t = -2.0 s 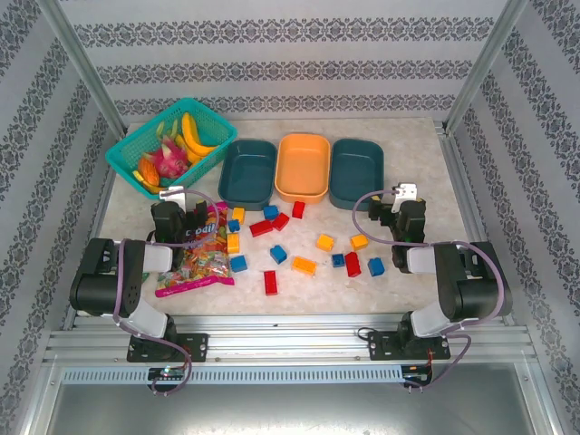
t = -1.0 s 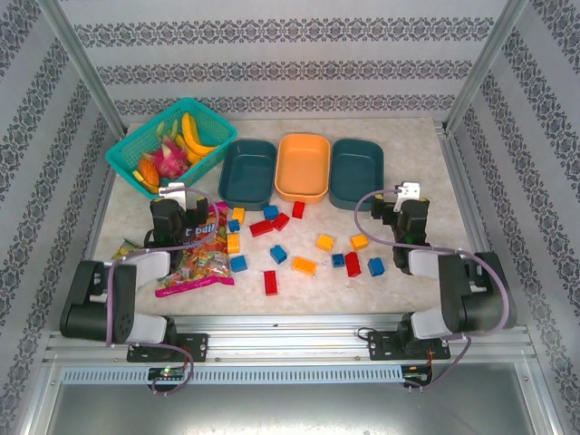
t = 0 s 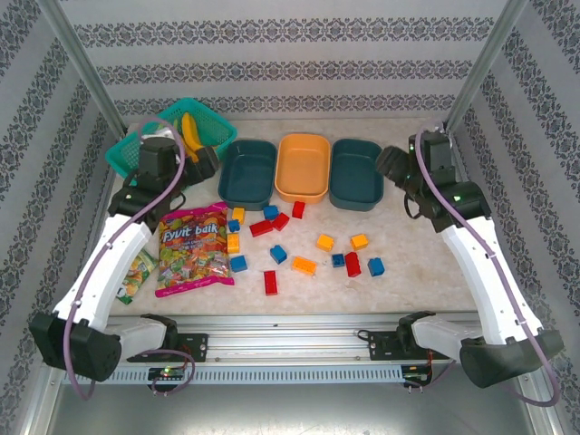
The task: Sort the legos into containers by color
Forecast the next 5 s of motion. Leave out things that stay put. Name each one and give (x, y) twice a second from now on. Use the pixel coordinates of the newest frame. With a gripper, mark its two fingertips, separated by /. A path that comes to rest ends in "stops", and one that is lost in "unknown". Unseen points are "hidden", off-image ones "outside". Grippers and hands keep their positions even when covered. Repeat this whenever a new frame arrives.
blue lego brick: (376, 266) (376, 266) (376, 266) (377, 261) (371, 225) (358, 181) stops
robot's left gripper: (176, 166)/(209, 155) (256, 211)/(283, 219) (281, 233)/(307, 248) (284, 235)/(309, 251) (285, 213)/(314, 224) (261, 187)/(291, 184) (259, 189)/(288, 184) (254, 193)/(282, 188) (241, 207)/(270, 205) (239, 231)/(264, 232) (234, 238)/(253, 236)
robot's right gripper: (389, 158)/(415, 173) (381, 239)/(398, 260) (371, 250)/(382, 272) (372, 260)/(379, 274) (372, 207)/(381, 217) (352, 174)/(362, 182) (350, 175)/(362, 185) (350, 151)/(365, 164) (339, 136)/(358, 146) (318, 228)/(338, 230) (313, 235)/(332, 234)

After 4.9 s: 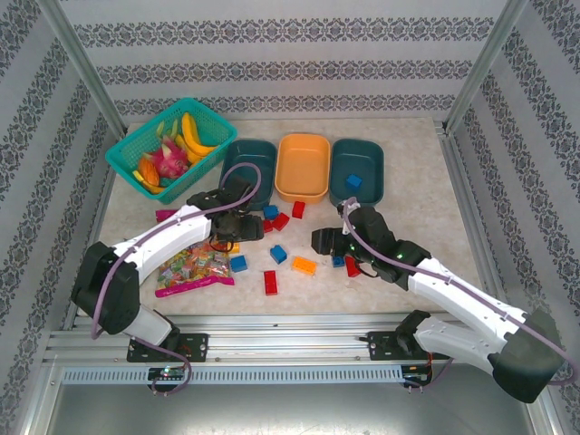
yellow lego brick: (233, 243) (233, 243) (236, 242) (240, 242) (243, 241) hidden (248, 176) (250, 180) hidden (250, 181) (250, 181)
robot's left gripper: (236, 236)/(257, 234) (228, 241)/(247, 239) (226, 244)/(245, 244) (236, 243)/(250, 242) (238, 241)/(248, 241) (236, 190)/(246, 189) (242, 178)/(251, 177) (242, 176)/(259, 173) (241, 184)/(261, 183) (261, 241)/(281, 243) (270, 238)/(289, 241)
robot's right gripper: (314, 237)/(334, 235) (310, 235)/(329, 233) (310, 234)/(330, 232) (311, 234)/(330, 233) (309, 231)/(329, 230) (305, 198)/(325, 197) (305, 167)/(323, 173) (306, 170)/(325, 176) (320, 182)/(340, 181) (350, 256)/(368, 261) (348, 272)/(364, 275)

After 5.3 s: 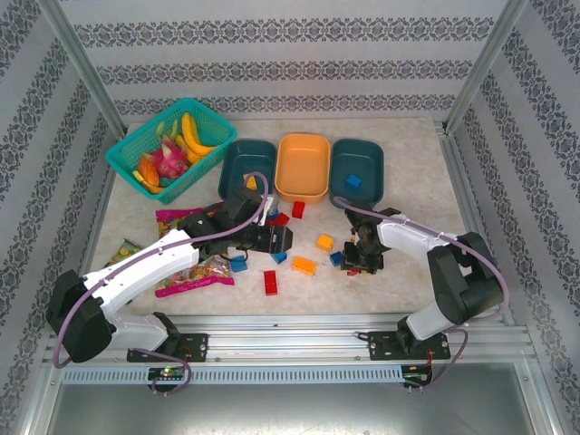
red lego brick: (353, 265) (331, 226) (310, 187) (302, 172) stops
yellow lego brick: hidden hidden (238, 215) hidden hidden hidden hidden hidden hidden hidden (239, 188)
robot's left gripper: (272, 238)/(291, 241) (277, 241)/(295, 243) (262, 187)/(282, 182) (251, 182)/(271, 175) (239, 187)/(260, 180) (229, 214)/(250, 214) (230, 218)/(248, 221) (233, 217)/(247, 220) (236, 216)/(245, 218) (237, 190)/(247, 191) (233, 187)/(242, 188)
robot's right gripper: (348, 270)/(360, 272) (351, 262)/(358, 263) (303, 185)/(310, 186) (299, 177)/(308, 179) (292, 154)/(307, 157) (292, 217)/(309, 216) (296, 222)/(313, 221) (299, 219)/(316, 220) (299, 220)/(315, 221) (298, 203)/(314, 204) (297, 184)/(313, 187)

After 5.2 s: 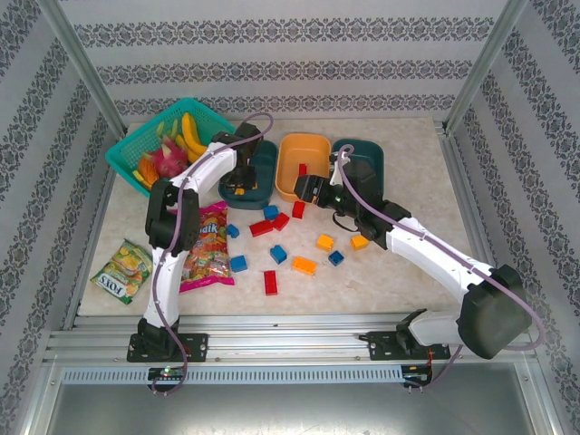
small blue lego brick: (336, 258) (336, 258) (336, 258) (337, 258) (340, 257) hidden hidden (345, 193) (343, 192) hidden (343, 192)
robot's left gripper: (233, 187)/(243, 188) (230, 183)/(251, 184) (257, 211)/(281, 214) (256, 236)/(279, 239) (256, 236)/(279, 239) (279, 203)/(302, 204) (288, 180)/(312, 177) (288, 179)/(311, 177) (276, 184)/(301, 181) (252, 218)/(276, 218) (256, 215)/(274, 228)
robot's right gripper: (297, 183)/(313, 187) (308, 195)/(326, 199) (333, 247)/(352, 257) (329, 256)/(346, 267) (336, 259)/(345, 264) (347, 203)/(356, 207) (341, 183)/(349, 187) (338, 190)/(350, 196) (342, 163)/(357, 170) (308, 231)/(325, 228) (310, 232)/(331, 229)

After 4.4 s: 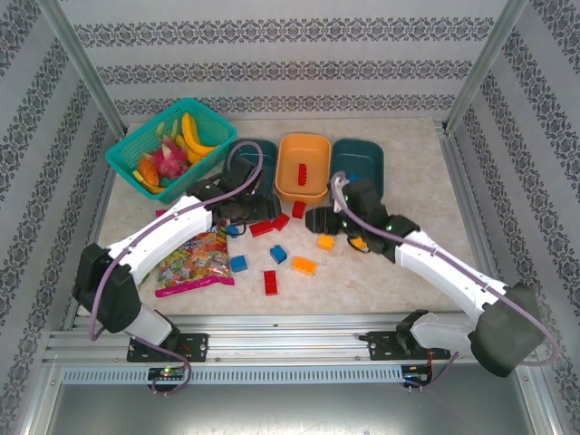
red lego brick: (261, 228) (261, 228) (261, 230) (261, 229) (261, 218) (272, 205) (283, 192) (289, 184) stops
robot's left gripper: (251, 216)/(275, 211) (254, 216)/(273, 229) (258, 220)/(273, 233) (259, 225)/(268, 232) (264, 197)/(272, 202) (288, 169)/(296, 171) (281, 175)/(297, 177) (275, 158)/(296, 158) (218, 212)/(242, 205) (205, 247)/(227, 238) (207, 248)/(228, 239)
robot's right gripper: (308, 216)/(325, 214) (310, 229)/(330, 226) (316, 229)/(337, 228) (316, 230)/(337, 230) (319, 209)/(341, 211) (337, 169)/(358, 178) (339, 169)/(360, 179) (330, 180)/(352, 185) (271, 239)/(292, 230) (267, 256)/(287, 246) (277, 255)/(285, 251)

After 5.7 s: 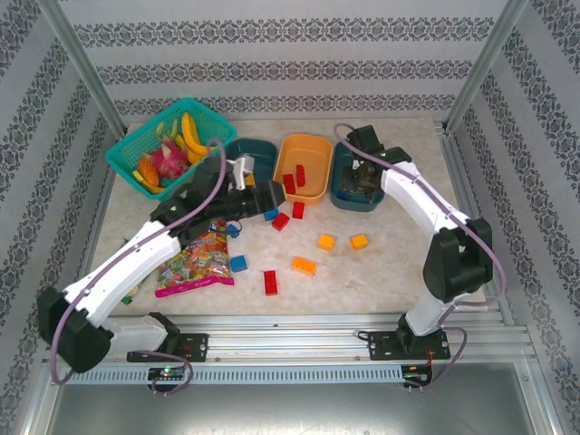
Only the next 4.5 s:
long yellow-orange lego brick: (304, 266) (304, 266) (304, 266) (304, 266) (304, 266) (304, 266) (292, 246) (263, 197) (249, 186) (247, 193)
robot's left gripper: (266, 201)/(285, 195) (294, 200)/(315, 198) (286, 211)/(308, 213) (282, 245)/(307, 244) (290, 269)/(310, 252) (299, 277)/(310, 256) (302, 271)/(306, 262) (265, 204)/(272, 196) (253, 181)/(261, 181) (248, 193)/(259, 195)
robot's right gripper: (348, 186)/(358, 187) (355, 195)/(365, 196) (350, 185)/(367, 188) (343, 212)/(364, 213) (337, 255)/(356, 253) (343, 258)/(362, 255) (341, 261)/(360, 258) (321, 234)/(340, 231) (301, 176)/(320, 181) (300, 173)/(318, 179)

